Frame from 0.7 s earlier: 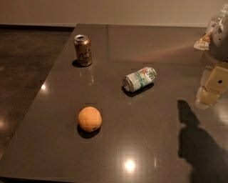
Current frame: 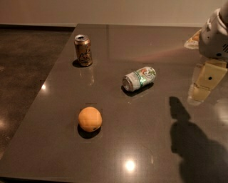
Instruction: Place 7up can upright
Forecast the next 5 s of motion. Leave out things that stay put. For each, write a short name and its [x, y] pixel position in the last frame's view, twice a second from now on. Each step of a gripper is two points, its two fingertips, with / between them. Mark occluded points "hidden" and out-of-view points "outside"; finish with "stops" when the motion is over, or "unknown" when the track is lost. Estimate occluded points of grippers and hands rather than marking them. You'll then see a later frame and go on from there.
green and white 7up can: [139, 79] [139, 79] [139, 79] [139, 79] [139, 79] [139, 79] [139, 79] [141, 73] [149, 63] [156, 54] [157, 52]
robot gripper: [185, 45]/[193, 103] [166, 46]/[182, 96] [146, 48]/[170, 90] [135, 53]/[163, 93] [129, 59]/[162, 94] [128, 65]/[159, 92] [135, 69]/[148, 84] [137, 64]/[151, 80] [144, 54]/[158, 69] [149, 45]/[165, 60] [150, 43]/[168, 57]

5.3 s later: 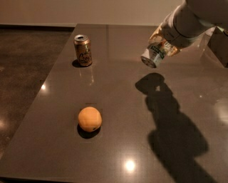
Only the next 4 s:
green and white 7up can: [157, 51] [155, 50] [154, 49] [148, 55] [144, 59] [142, 62] [139, 64] [138, 63] [138, 63]
robot gripper: [150, 42]/[168, 55] [148, 42]/[167, 52] [146, 42]/[164, 49] [140, 51]/[151, 50] [136, 57]/[146, 52] [133, 62]/[145, 54] [130, 67]/[144, 55] [129, 65]/[144, 55] [129, 64]/[144, 56]

